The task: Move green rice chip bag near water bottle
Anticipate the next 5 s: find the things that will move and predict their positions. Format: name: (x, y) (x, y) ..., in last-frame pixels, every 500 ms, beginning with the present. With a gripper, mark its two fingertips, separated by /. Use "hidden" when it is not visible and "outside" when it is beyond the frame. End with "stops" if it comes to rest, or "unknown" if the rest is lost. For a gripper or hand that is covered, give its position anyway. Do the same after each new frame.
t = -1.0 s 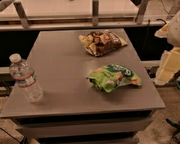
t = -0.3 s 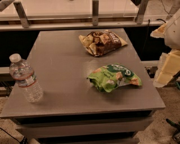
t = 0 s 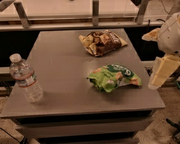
green rice chip bag: (114, 77) (114, 77) (114, 77) (114, 77) (113, 80) (112, 80) (109, 77) (106, 76) (99, 74) (93, 71) (89, 71)
robot gripper: (142, 38)/(151, 88) (127, 48)/(140, 94) (115, 57)/(129, 97) (113, 60)/(123, 97) (110, 65)/(118, 92) (108, 68)/(115, 88) (106, 66)/(112, 85) (103, 65)/(110, 84) (96, 63)/(103, 82) (89, 61)/(98, 78) (86, 61)/(95, 78)

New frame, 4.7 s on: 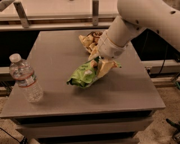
green rice chip bag: (91, 71) (88, 71) (83, 73) (77, 75) (74, 76) (72, 77) (71, 77) (69, 79) (68, 80) (67, 80) (67, 81)
robot gripper: (88, 60)/(97, 78) (85, 61)/(94, 78) (79, 62)/(89, 79) (73, 64)/(84, 80) (69, 66)/(80, 82) (67, 67)/(79, 82) (66, 67)/(78, 82) (63, 68)/(76, 83) (62, 69)/(75, 84) (61, 70)/(75, 85) (61, 65)/(78, 86)

